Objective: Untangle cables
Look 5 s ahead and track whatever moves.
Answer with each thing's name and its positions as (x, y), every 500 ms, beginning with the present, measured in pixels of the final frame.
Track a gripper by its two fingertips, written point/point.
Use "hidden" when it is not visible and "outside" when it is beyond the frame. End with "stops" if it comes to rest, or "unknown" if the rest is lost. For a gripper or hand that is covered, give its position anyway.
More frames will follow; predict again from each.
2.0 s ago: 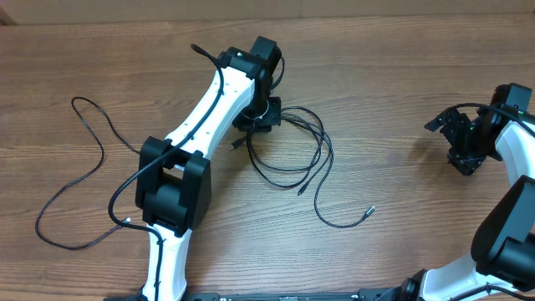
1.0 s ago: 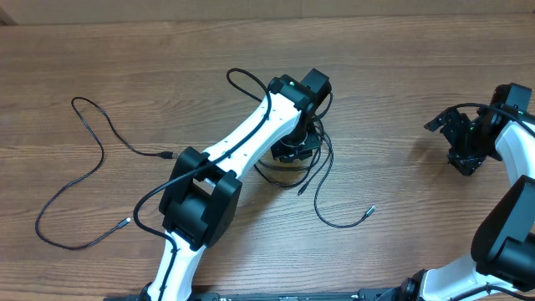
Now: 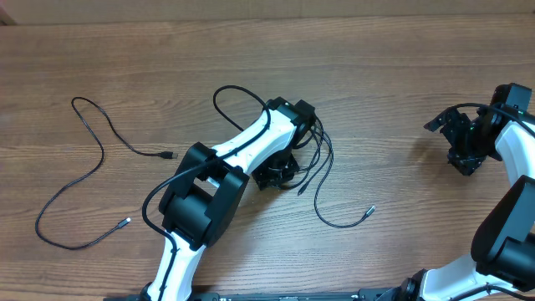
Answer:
long black cable with silver plug: (303, 163) (303, 163) (303, 162) (303, 161) (285, 126) (267, 100) (297, 89) (315, 91) (328, 95) (334, 88) (310, 77)
short black cable: (288, 150) (288, 150) (288, 149) (288, 147) (275, 106) (267, 98) (295, 115) (315, 125) (330, 134) (373, 132) (407, 133)
robot's left gripper: (260, 189)/(273, 185) (260, 180)/(268, 177) (263, 178)/(264, 178) (253, 158)/(253, 157) (251, 73)/(251, 73) (236, 35)/(236, 35) (283, 45)/(283, 46) (316, 64)/(317, 64) (312, 56)/(313, 56) (272, 48)/(272, 48) (203, 45)/(204, 45)
robot's right gripper: (426, 128)/(449, 158) (426, 128)/(449, 158) (426, 128)/(449, 158) (426, 128)/(449, 158) (426, 128)/(449, 158) (429, 119)/(451, 149) (400, 112)/(405, 127) (350, 117)/(352, 120) (354, 137)/(363, 141) (399, 139)/(420, 149) (435, 141)/(461, 160)

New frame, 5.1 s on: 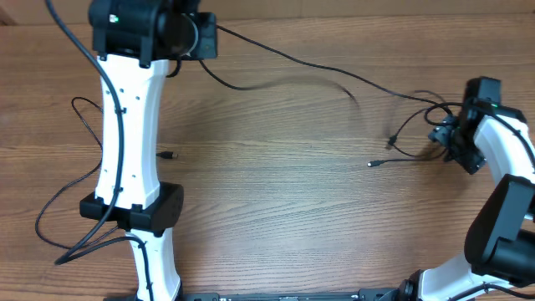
long black cable with silver plug: (305, 75) (255, 69) (263, 75) (254, 77) (257, 78) stops
short black cable: (414, 134) (388, 132) (388, 132) (388, 132) (388, 132) (387, 133) (385, 133) (381, 132) stops
robot's left gripper: (198, 45)/(198, 45) (172, 41)/(172, 41) (179, 40)/(179, 39) (179, 42)/(179, 42) (185, 43)/(185, 43) stops
robot's right gripper: (440, 141)/(466, 163) (433, 134)/(456, 161) (391, 120)/(405, 130) (349, 115)/(367, 114) (348, 123)/(362, 121) (349, 129)/(355, 128) (343, 120)/(343, 120) (367, 90)/(367, 90) (352, 112)/(364, 114) (343, 131)/(355, 131) (346, 131)/(354, 131)

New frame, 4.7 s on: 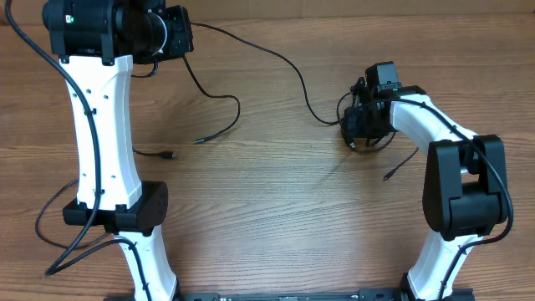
long black cable with silver plug: (257, 80) (257, 80) (257, 80) (257, 80) (257, 71) (226, 21) (149, 77) (142, 92) (141, 98) (149, 99) (160, 99)
robot's left gripper: (186, 45)/(187, 45) (186, 45)/(187, 45) (186, 45)/(187, 45) (186, 45)/(187, 45) (186, 22)/(186, 22) outside (95, 13)/(96, 13) (99, 56)/(100, 56) (87, 107)/(104, 101) (112, 110)/(151, 95) (153, 98)/(185, 84)
robot's right gripper: (345, 131)/(354, 131) (348, 127)/(352, 127) (350, 126)/(350, 126) (379, 88)/(379, 88) (397, 118)/(397, 118) (392, 129)/(393, 129) (380, 128)/(382, 129) (366, 130)/(367, 131) (359, 129)/(360, 130) (354, 126)/(364, 131) (350, 124)/(375, 134)

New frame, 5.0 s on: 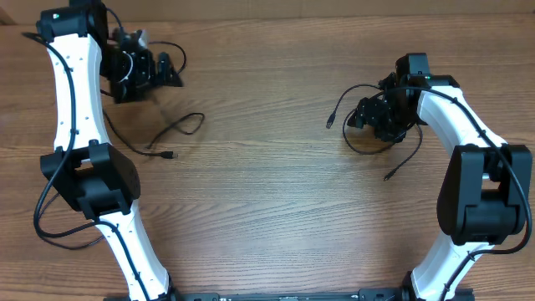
long black cable with silver plug: (160, 99) (194, 109) (203, 114) (195, 115) (187, 118) (181, 130) stops
short black cable: (378, 126) (378, 126) (378, 126) (378, 126) (378, 126) (378, 126) (378, 126) (378, 126) (374, 126) (366, 124) (365, 123)
robot's left gripper: (153, 98)/(185, 84) (162, 100)/(180, 92) (228, 78)/(228, 78) (233, 110)/(235, 111) (167, 134)/(170, 134) (137, 154)/(137, 154) (185, 120)/(188, 119) (230, 118)/(242, 118) (233, 119)/(247, 119) stops
robot's right gripper: (350, 124)/(375, 134) (356, 124)/(389, 136) (385, 130)/(385, 130) (394, 136)/(396, 137) (391, 135)/(394, 137) (390, 133)/(394, 135) (380, 114)/(405, 127) (382, 99)/(415, 114) (363, 114)/(393, 130) (345, 126)/(371, 141) (393, 123)/(421, 143)

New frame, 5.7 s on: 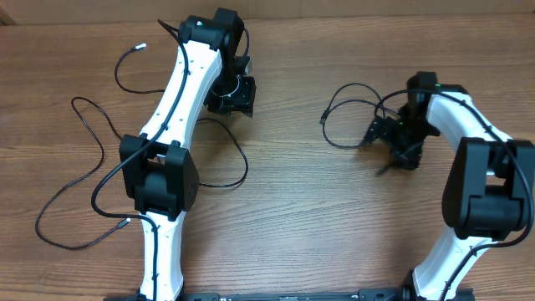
short black cable: (363, 122) (354, 118) (354, 118) (354, 118) (354, 118) (354, 118) (354, 118) (354, 118) (351, 124) (348, 131) (344, 137)
robot's left gripper: (232, 115)/(251, 115) (233, 115)/(250, 115) (246, 112)/(271, 118) (297, 104)/(324, 120) (336, 117)/(346, 142) (352, 130)/(356, 156) (355, 130)/(359, 153) (350, 140)/(353, 158) (338, 166)/(338, 169) (330, 170)/(334, 180) (333, 177)/(334, 179)
robot's right gripper: (359, 145)/(388, 164) (320, 134)/(346, 151) (350, 112)/(371, 136) (442, 119)/(459, 151) (465, 119)/(482, 151) stops

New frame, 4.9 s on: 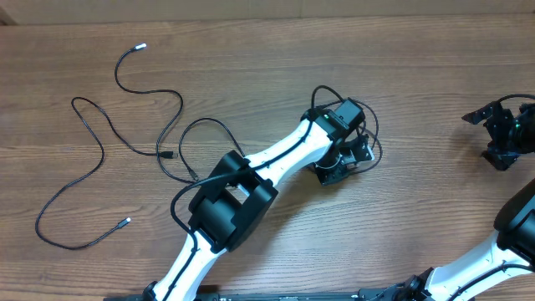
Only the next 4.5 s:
short black cable: (344, 137) (342, 137) (341, 138) (339, 138) (339, 137) (340, 137) (343, 138) (341, 139) (323, 134) (234, 106)
robot's left gripper: (333, 177)/(334, 180) (335, 159)/(336, 160) (329, 141)/(330, 142) (305, 160)/(308, 166) (331, 150)/(341, 167) (345, 156)/(352, 166) (350, 167)/(350, 168) (343, 174)/(343, 174) (309, 120)/(309, 120) (133, 17)/(133, 17)

